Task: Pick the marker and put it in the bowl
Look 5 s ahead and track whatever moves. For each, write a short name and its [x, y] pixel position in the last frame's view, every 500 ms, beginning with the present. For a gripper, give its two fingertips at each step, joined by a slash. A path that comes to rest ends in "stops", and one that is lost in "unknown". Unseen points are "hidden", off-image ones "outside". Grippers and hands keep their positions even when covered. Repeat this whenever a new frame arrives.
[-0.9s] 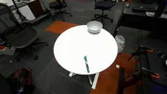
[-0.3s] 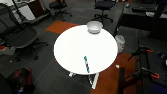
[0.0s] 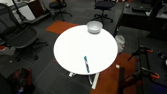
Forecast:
gripper: [150, 20]/[166, 28] [134, 32]/[138, 44] [124, 45]/[119, 57] [113, 52]/[103, 60] [103, 54]/[92, 60] [96, 56]/[84, 61] [92, 60]/[80, 64] [91, 61]/[79, 64] [91, 61]/[81, 64] [88, 63]/[84, 64] [86, 63]/[84, 63]

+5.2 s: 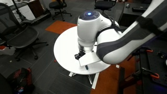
teal marker: [85, 61] [88, 47] [95, 32] [99, 23] [100, 19] [100, 15] [97, 17] [95, 24] [94, 28] stops
gripper: [85, 60]/[83, 61] [88, 47]/[85, 48] [95, 30]/[93, 31] [100, 20]/[98, 21] [102, 14]/[100, 14] [100, 14]/[99, 15] [98, 17]/[96, 17] [96, 20]/[93, 21] [97, 18]/[89, 20] [96, 14]/[87, 15] [99, 8]/[89, 10]

